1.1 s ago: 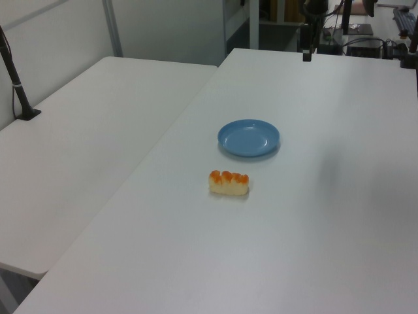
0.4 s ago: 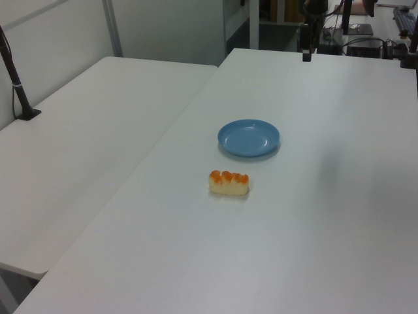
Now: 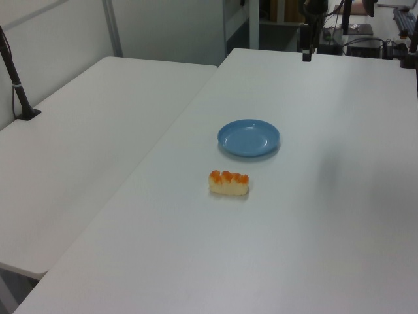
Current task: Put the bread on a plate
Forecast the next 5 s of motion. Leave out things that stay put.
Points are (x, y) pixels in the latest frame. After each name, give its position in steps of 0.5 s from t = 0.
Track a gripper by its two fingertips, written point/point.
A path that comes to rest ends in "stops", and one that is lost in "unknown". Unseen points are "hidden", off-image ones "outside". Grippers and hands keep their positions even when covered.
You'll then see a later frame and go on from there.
bread roll with orange top: (229, 183) (229, 183) (229, 183) (229, 183) (229, 183) (229, 183) (229, 179) (236, 153) (246, 120) (243, 123) (241, 133)
gripper: (315, 48)/(307, 61) (315, 49)/(307, 62) (304, 54)/(296, 66) (277, 88)/(272, 103) (250, 137)/(244, 155) (236, 172)/(229, 192) (228, 181)/(222, 196) (237, 154)/(234, 163) (247, 115)/(243, 124) (245, 122)/(240, 134) (249, 105)/(239, 120)

